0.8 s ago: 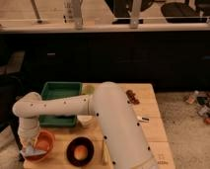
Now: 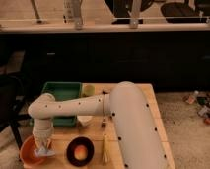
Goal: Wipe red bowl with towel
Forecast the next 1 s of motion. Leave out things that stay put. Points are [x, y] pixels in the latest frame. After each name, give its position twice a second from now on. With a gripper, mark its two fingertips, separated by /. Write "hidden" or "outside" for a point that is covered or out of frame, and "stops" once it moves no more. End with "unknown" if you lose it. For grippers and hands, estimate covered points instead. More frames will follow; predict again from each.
gray towel: [44, 152] [42, 146] [34, 149]
robot's right gripper: [41, 151]/[40, 151] [39, 145]/[37, 145] [30, 147]/[28, 148]

